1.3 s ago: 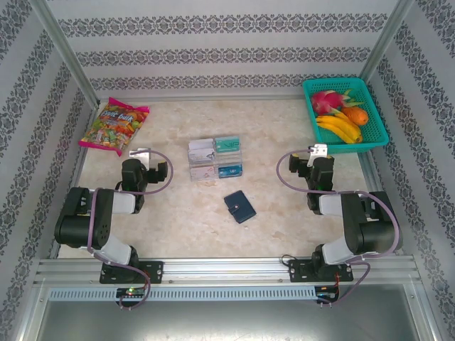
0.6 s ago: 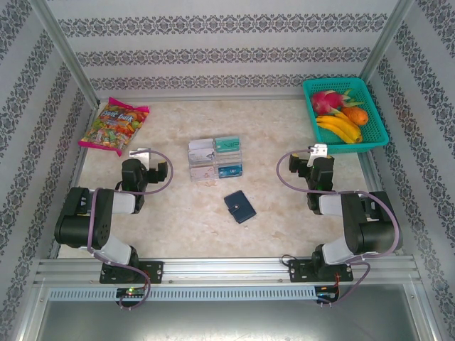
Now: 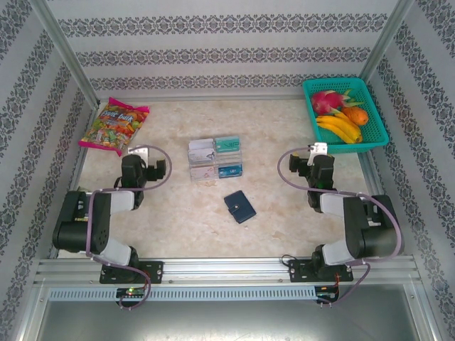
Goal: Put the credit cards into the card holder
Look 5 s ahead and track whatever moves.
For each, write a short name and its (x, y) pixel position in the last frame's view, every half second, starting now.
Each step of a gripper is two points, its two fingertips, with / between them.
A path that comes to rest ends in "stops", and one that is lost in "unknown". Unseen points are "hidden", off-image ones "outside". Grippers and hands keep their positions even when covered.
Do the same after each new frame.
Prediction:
navy blue card holder: (240, 207) (240, 207) (240, 207) (240, 207) (239, 208) (237, 210) (233, 201) (228, 197) (227, 196) (223, 180) (216, 158)
robot's left gripper: (136, 160)/(160, 161) (136, 146)/(160, 141) (172, 177)/(193, 176) (200, 194)/(219, 197) (211, 195)/(229, 197) (210, 194)/(229, 196) (212, 190)/(230, 193) (209, 173)/(221, 176) (221, 186)/(225, 187) (222, 184)/(223, 184) (203, 152)/(205, 151)
robot's right gripper: (297, 155)/(321, 156) (271, 150)/(295, 149) (240, 205)/(259, 201) (239, 213)/(255, 210) (240, 210)/(255, 208) (243, 215)/(250, 214) (247, 207)/(248, 207) (237, 198)/(238, 197) (240, 194)/(241, 194) (236, 185)/(243, 180) (223, 161)/(233, 164)

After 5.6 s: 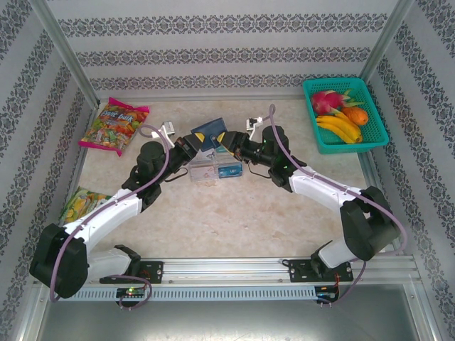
navy blue card holder: (211, 134) (212, 133) (217, 141) (222, 149) (220, 153) (222, 157) (223, 158) (223, 156) (219, 155) (216, 153) (210, 150)
robot's left gripper: (201, 138)/(202, 137) (199, 146)/(208, 137) (210, 148)/(221, 144) (218, 154)/(218, 154) (215, 158)/(216, 157) (218, 162)/(219, 161) (219, 163)/(220, 163) (218, 160)/(219, 160) (214, 155)/(215, 154) (213, 154)/(214, 154) (207, 155)/(209, 155)
robot's right gripper: (218, 139)/(222, 143) (225, 136)/(225, 136) (234, 143)/(234, 143) (233, 149)/(234, 149) (229, 156)/(237, 154) (221, 165)/(229, 159) (223, 165)/(225, 163) (226, 161)/(227, 161) (237, 159)/(243, 156) (218, 151)/(226, 149) (212, 152)/(220, 151)

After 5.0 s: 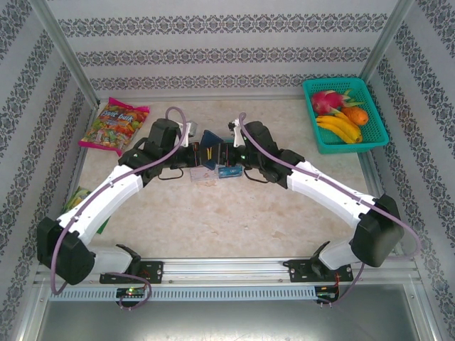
navy blue card holder: (210, 150) (213, 147) (212, 144) (222, 145) (241, 150) (243, 149) (242, 144) (235, 138) (235, 136) (232, 135) (228, 135)
robot's left gripper: (207, 155)/(209, 155) (210, 153)/(212, 152) (208, 150)/(210, 149) (197, 153)/(211, 146) (200, 158)/(214, 150) (210, 160)/(219, 153) (219, 152)/(224, 144) (223, 146)/(224, 139) (228, 143)/(227, 137) (230, 145)/(228, 136) (230, 140)/(226, 129)
robot's right gripper: (212, 152)/(220, 152) (224, 151)/(232, 152) (221, 151)/(224, 152) (227, 148)/(227, 148) (243, 150)/(244, 150) (251, 144)/(252, 144) (248, 138)/(248, 138) (243, 131)/(243, 131) (241, 128)/(241, 128) (236, 129)/(236, 129) (234, 124)/(235, 124)

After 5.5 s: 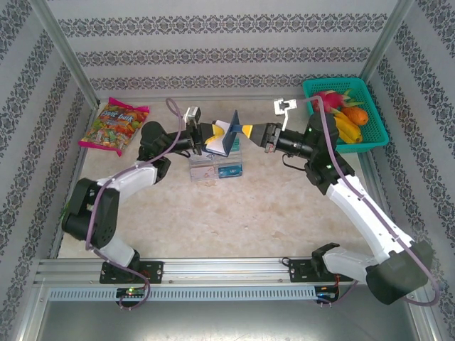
navy blue card holder: (223, 135) (220, 172) (215, 204) (218, 205) (218, 205) (217, 204) (215, 203) (209, 201) (204, 199) (201, 200) (200, 203)
robot's left gripper: (224, 134)/(223, 132) (221, 169)/(223, 168) (206, 197)/(208, 197) (205, 197)/(208, 197) (197, 200)/(210, 198) (206, 198)/(213, 197) (202, 200)/(205, 199) (204, 199)/(205, 199) (194, 191)/(195, 191) (191, 197)/(191, 197) (193, 203)/(193, 203)
robot's right gripper: (243, 129)/(244, 129) (240, 169)/(243, 170) (231, 183)/(237, 183) (215, 201)/(221, 202) (214, 199)/(219, 200) (213, 198)/(218, 199) (214, 197)/(219, 199) (215, 196)/(220, 198) (222, 192)/(229, 195) (205, 190)/(211, 192) (200, 200)/(205, 202)

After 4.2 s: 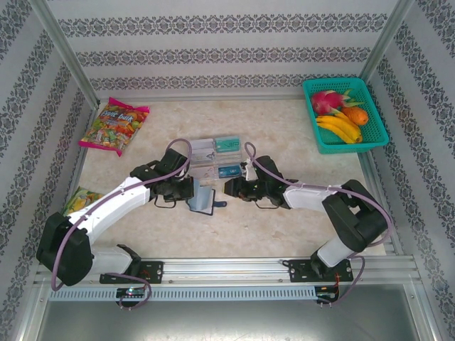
navy blue card holder: (201, 198) (200, 201) (199, 204) (199, 205) (197, 206) (196, 207) (196, 207) (196, 207) (196, 206) (200, 204) (204, 202)
robot's left gripper: (190, 194)/(191, 194) (190, 199)/(191, 198) (187, 203)/(188, 203) (185, 206)/(186, 205) (181, 208)/(183, 207) (179, 209)/(183, 208) (172, 210)/(186, 204) (173, 210)/(175, 210) (176, 213)/(178, 212) (187, 196)/(188, 195) (192, 195)/(192, 195)
robot's right gripper: (223, 191)/(229, 193) (195, 194)/(201, 195) (201, 200)/(206, 201) stops

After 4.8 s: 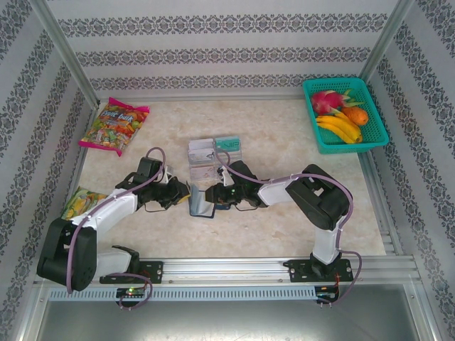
navy blue card holder: (203, 202) (205, 202) (208, 202) (210, 203) (213, 203) (214, 203) (213, 204) stops
robot's left gripper: (189, 196)/(190, 194) (197, 197)/(197, 197) (191, 196)/(192, 196) (188, 198)/(188, 198) (187, 199)/(187, 199) (189, 201)/(190, 201) (189, 203)/(197, 198) (180, 205)/(192, 198) (186, 203)/(197, 197) (188, 209)/(201, 204) (193, 204)/(201, 202)
robot's right gripper: (205, 199)/(210, 200) (204, 199)/(209, 200) (211, 201)/(217, 203) (220, 197)/(227, 199) (222, 192)/(228, 193) (210, 198)/(218, 199) (198, 190)/(206, 191) (196, 193)/(204, 194) (192, 189)/(200, 191) stops

